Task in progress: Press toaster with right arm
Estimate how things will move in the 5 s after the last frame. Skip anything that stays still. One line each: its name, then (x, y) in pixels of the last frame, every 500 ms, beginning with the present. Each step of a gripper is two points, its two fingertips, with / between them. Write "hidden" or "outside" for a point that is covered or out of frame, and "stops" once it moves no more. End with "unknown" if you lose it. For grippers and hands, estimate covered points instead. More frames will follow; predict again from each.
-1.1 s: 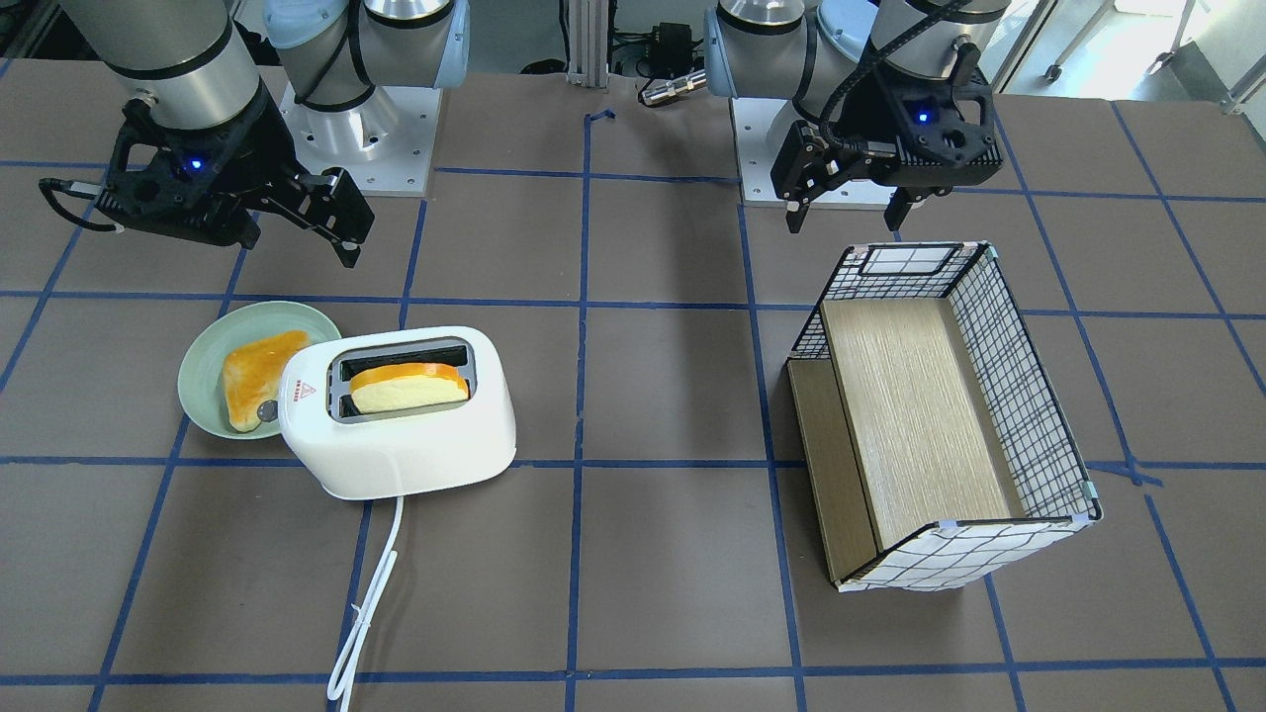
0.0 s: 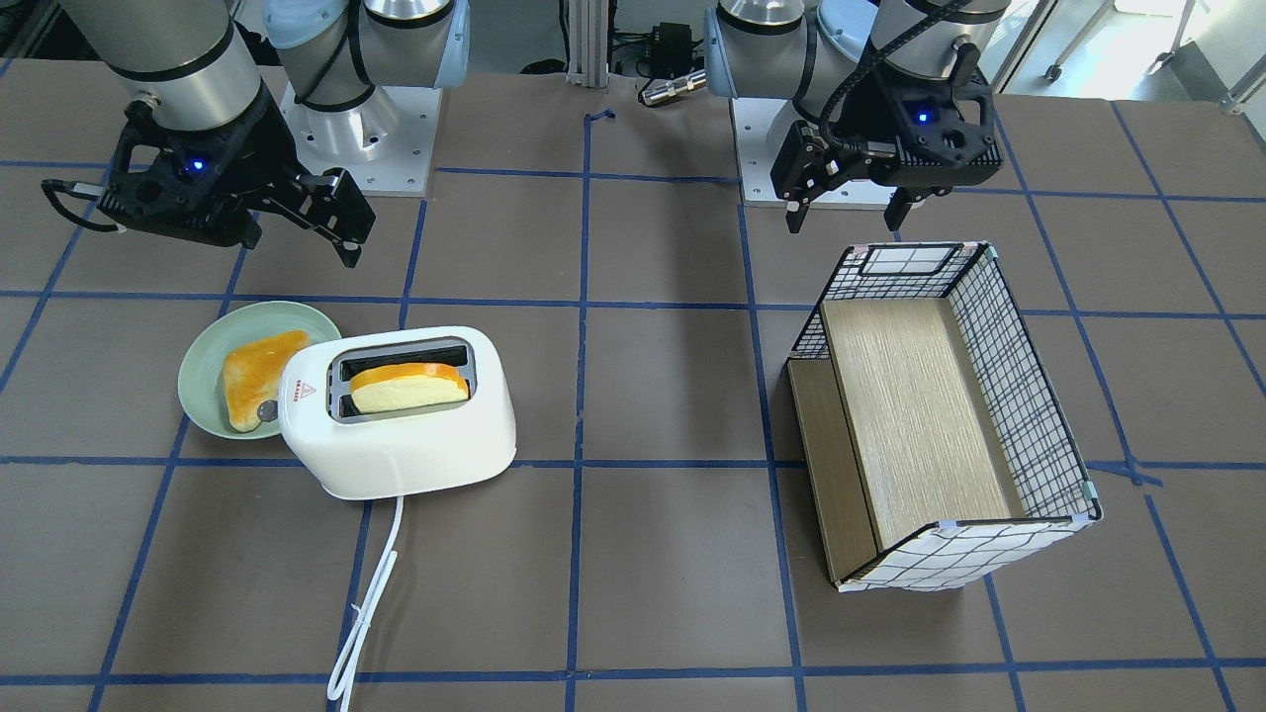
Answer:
robot's right gripper: (350, 259)/(260, 241) (350, 259)/(259, 241) (345, 263)/(254, 245) (327, 268)/(273, 257) (293, 271)/(293, 271) (231, 290)/(231, 290) (213, 327)/(213, 327) (259, 371)/(259, 371) (275, 385)/(274, 385) (275, 395)/(275, 395) (277, 402)/(277, 402)

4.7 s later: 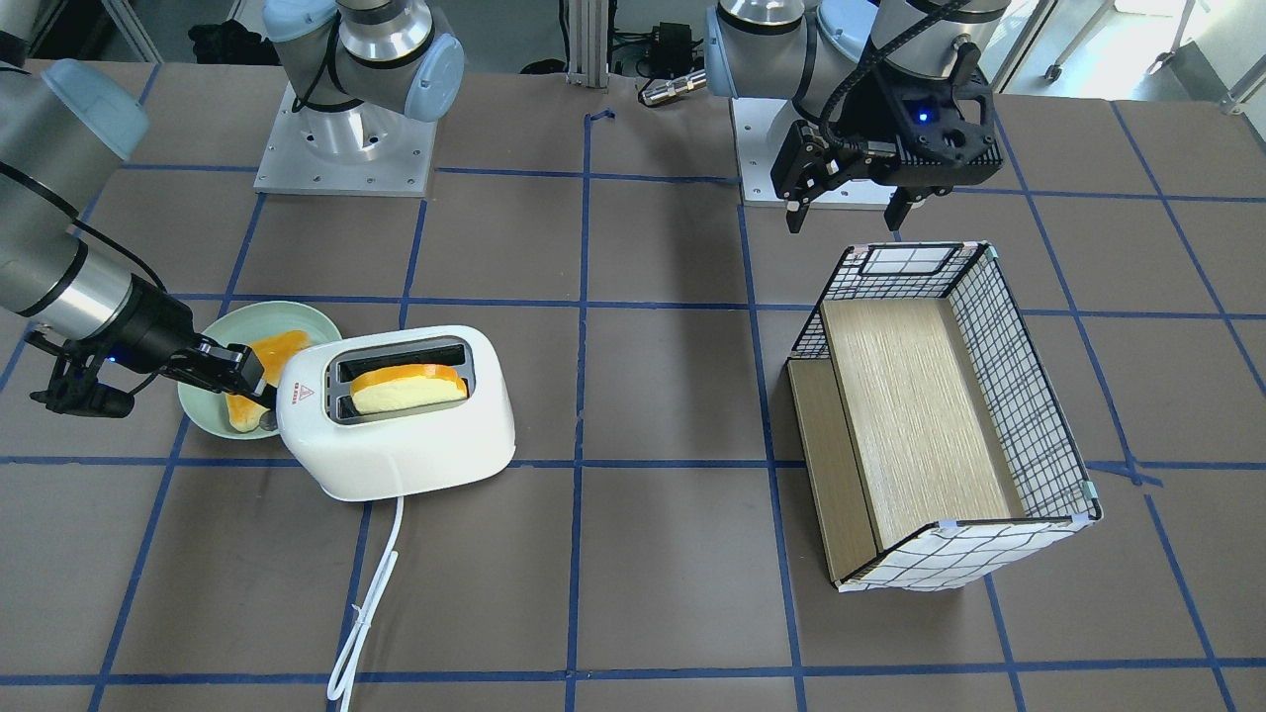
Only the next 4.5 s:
robot's right gripper: (276, 399)/(275, 399) (279, 404)/(278, 404) (281, 414)/(281, 414) (280, 416)/(280, 416) (266, 406)/(265, 406) (247, 381)/(200, 373) (181, 334)/(111, 320) (218, 305)/(129, 291) (320, 291)/(228, 276) (340, 276)/(249, 263)

